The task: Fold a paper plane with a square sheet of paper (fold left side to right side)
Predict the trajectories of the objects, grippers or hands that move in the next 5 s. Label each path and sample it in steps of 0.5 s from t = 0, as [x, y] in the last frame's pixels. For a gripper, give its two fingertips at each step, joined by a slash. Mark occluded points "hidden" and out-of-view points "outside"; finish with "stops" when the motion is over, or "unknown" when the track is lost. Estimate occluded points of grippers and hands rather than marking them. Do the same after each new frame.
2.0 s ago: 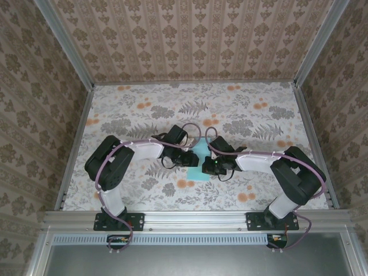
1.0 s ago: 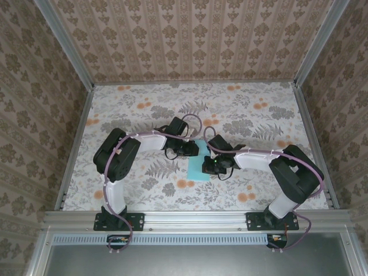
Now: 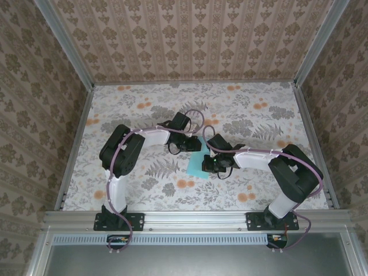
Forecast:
robot's left gripper: [197, 150]/[200, 150] [198, 146]/[201, 146] [199, 142]/[202, 142] [199, 138]/[203, 138] [199, 133]/[202, 133] [183, 131]/[188, 130] [194, 144]/[198, 144] [198, 150]/[202, 150] stops
robot's right gripper: [204, 170]/[205, 170] [204, 168]/[205, 169] [204, 168]/[205, 168] [205, 168]/[205, 168] [208, 171]/[208, 171] [213, 168]/[214, 167] [218, 151]/[225, 152] [221, 156]/[229, 159] [216, 163]/[222, 166] [212, 164]/[218, 167] [210, 161]/[216, 164]

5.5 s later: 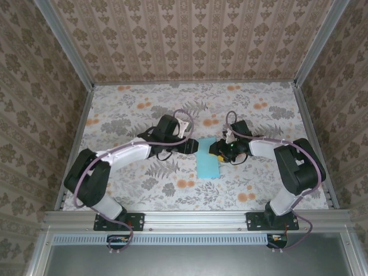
robot's left gripper: [189, 145]/[198, 147] [197, 161]/[208, 171] [207, 163]/[219, 176] [208, 164]/[219, 177] [210, 168]/[214, 172] [209, 169]/[209, 169] [208, 168]/[208, 168] [206, 165]/[206, 165] [205, 166]/[205, 166] [203, 165]/[203, 165] [200, 165]/[200, 165]
robot's right gripper: [209, 153]/[214, 157] [208, 147]/[212, 150] [208, 147]/[212, 150] [208, 147]/[212, 150] [208, 149]/[212, 152] [210, 144]/[215, 147] [222, 147]/[225, 148] [219, 174]/[219, 174] stops

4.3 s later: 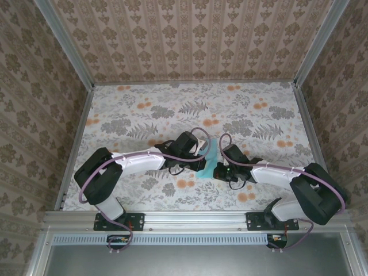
robot's left gripper: [204, 165]/[204, 165] [201, 166]/[201, 166] [199, 163]/[200, 163] [199, 161]/[199, 161] stops

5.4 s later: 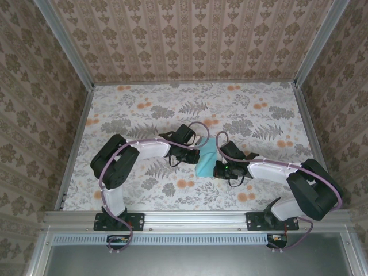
robot's left gripper: [197, 161]/[197, 161] [197, 161]/[197, 161] [197, 161]/[197, 161] [197, 161]/[197, 161] [197, 161]/[197, 161] [198, 161]/[198, 161] [196, 157]/[199, 158] [201, 167]/[204, 167] [203, 173]/[206, 174] [202, 173]/[204, 174] [200, 175]/[203, 176]
robot's right gripper: [216, 174]/[216, 174] [216, 171]/[216, 171] [207, 157]/[207, 157] [203, 157]/[203, 157] [205, 160]/[205, 160] stops

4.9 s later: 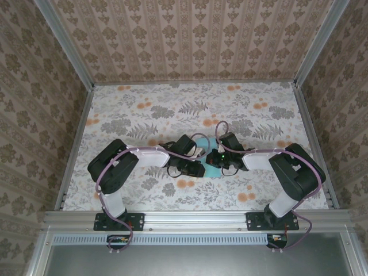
robot's right gripper: [207, 161]/[207, 161] [207, 162]/[207, 162] [207, 162]/[207, 162] [207, 162]/[207, 162] [206, 165]/[206, 165] [205, 168]/[205, 168] [206, 168]/[206, 168] [207, 167]/[207, 167] [211, 163]/[211, 163] [216, 159]/[216, 159] [221, 155]/[221, 155]

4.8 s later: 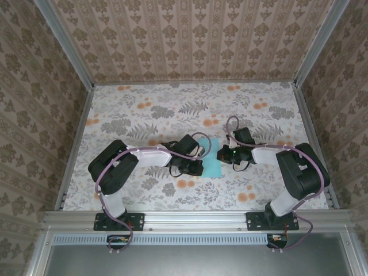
robot's left gripper: [199, 174]/[200, 174] [200, 174]/[200, 174] [199, 174]/[200, 174] [204, 171]/[205, 171] [205, 172]/[205, 172] [202, 174]/[202, 175] [192, 176]/[194, 176] [193, 160]/[200, 161] [199, 158]/[202, 159] [198, 156]/[199, 156] [197, 157]/[198, 157]
robot's right gripper: [218, 157]/[218, 157] [221, 151]/[221, 151] [212, 160]/[212, 160] [211, 160]/[211, 160] [211, 160]/[211, 160] [211, 161]/[211, 161] [211, 160]/[211, 160] [217, 151]/[224, 153] [218, 156]/[227, 159] [212, 161]/[220, 165] [205, 159]/[209, 161]

